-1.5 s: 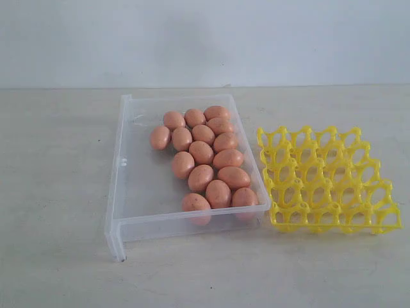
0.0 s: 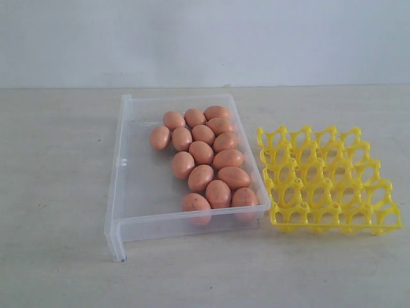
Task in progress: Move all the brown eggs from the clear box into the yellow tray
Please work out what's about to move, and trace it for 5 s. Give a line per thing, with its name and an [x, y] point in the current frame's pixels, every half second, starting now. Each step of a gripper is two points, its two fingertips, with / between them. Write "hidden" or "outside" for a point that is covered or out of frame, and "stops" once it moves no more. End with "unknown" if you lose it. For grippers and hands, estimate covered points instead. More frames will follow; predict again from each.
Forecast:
brown egg: [183, 165] [183, 165] [183, 165] [182, 163] [180, 159] [179, 156] hidden [239, 75] [287, 81] [264, 118] [271, 122]
robot's right gripper: outside [274, 82]/[274, 82] [185, 148]/[191, 143] [155, 149]/[184, 144] [163, 169]/[191, 165] [163, 168]/[187, 158] [157, 151]/[179, 143] [281, 50]/[307, 51] [269, 93]/[279, 91] [256, 131]/[272, 119] [263, 133]/[279, 122]

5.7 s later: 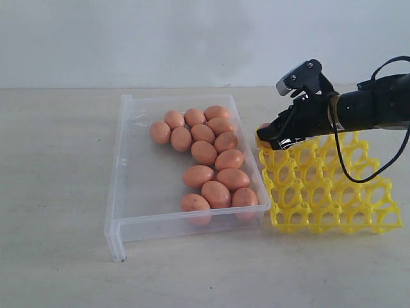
brown egg: [198, 176] [198, 176] [198, 176] [198, 176] [199, 176] [200, 176] [187, 162] [176, 141] [256, 82] [335, 22] [317, 91]
robot's right gripper: [260, 133]/[281, 116] [207, 73]/[208, 72] [162, 107]/[162, 106] [168, 178]/[175, 153] [185, 174]/[189, 149] [187, 192]/[195, 168] [191, 189]/[204, 171] [148, 141]/[171, 132] [263, 35]/[296, 36] [324, 1]/[340, 5] [298, 100]/[313, 96]

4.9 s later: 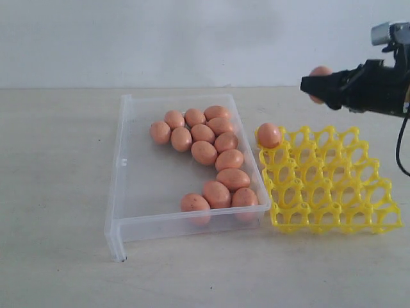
brown egg: [321, 84] [301, 121] [291, 115] [293, 122] [294, 130] [295, 134] [295, 134] [295, 134] [295, 134] [295, 134] hidden
brown egg: [216, 195] [216, 195] [216, 195] [216, 195] [216, 195] [216, 195] [216, 195] [216, 195] [216, 195] [208, 188] [162, 147]
robot's right gripper: [303, 83]/[319, 80] [287, 122]/[301, 116] [278, 115]/[292, 109] [279, 129]/[291, 120] [281, 133]/[296, 122] [277, 81]/[286, 76] [290, 70]/[290, 70] [198, 120]/[212, 113] [187, 157]/[217, 145] [205, 199]/[233, 184] [205, 202]/[228, 190]

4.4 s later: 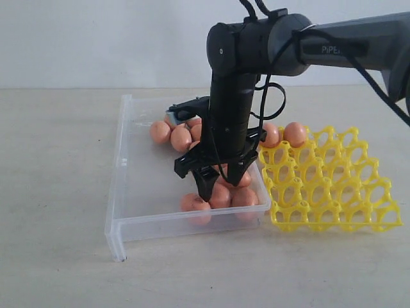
brown egg: [217, 196] [171, 155] [125, 115] [151, 76] [279, 30] [306, 86] [321, 111] [325, 122] [323, 123] [323, 123] [320, 132]
brown egg: [196, 209] [199, 203] [203, 198] [208, 190] stops
robot's right gripper: [204, 197]/[232, 182] [207, 204]/[230, 191] [155, 135]/[182, 128] [127, 74]/[161, 68] [277, 22]/[292, 24] [294, 102]/[305, 96] [312, 117]/[327, 110] [315, 126]/[332, 119] [314, 126]/[331, 120] stops

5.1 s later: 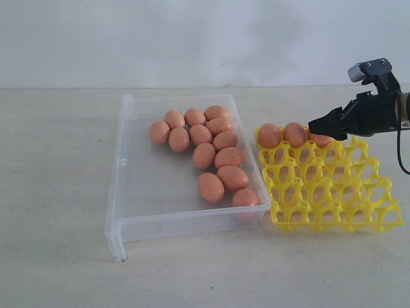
brown egg: [210, 187] [210, 187] [210, 187] [210, 187] [210, 187] [210, 187] [206, 189] [211, 189] [182, 150] [181, 100] hidden
robot's right gripper: [311, 126]/[332, 119] [311, 71]/[322, 72] outside outside [213, 104]/[215, 103] [177, 186]/[205, 172] [184, 185]/[212, 173] [197, 191]/[218, 179] [183, 176]/[205, 165] [143, 60]/[172, 55] [253, 12]/[284, 7]

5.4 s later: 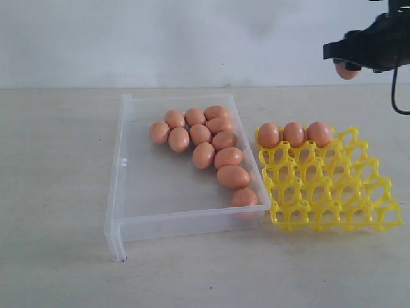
brown egg: [295, 134] [295, 134] [295, 134] [295, 134] [295, 134] [292, 134] [286, 135] stops
brown egg: [320, 134] [320, 134] [320, 134] [320, 134] [320, 134] [317, 134] [311, 133] stops
brown egg: [347, 65] [330, 59] [345, 93] [350, 117] [349, 127] [345, 127] [336, 132] stops
robot's right gripper: [336, 53]/[364, 50] [323, 53]/[342, 49] [354, 83]/[365, 82] [347, 113]/[357, 111] [347, 121]/[358, 120] [332, 122]/[343, 119] [330, 124]/[345, 121] [332, 90]/[348, 89] [227, 42]/[227, 42] [228, 28]/[229, 27] outside

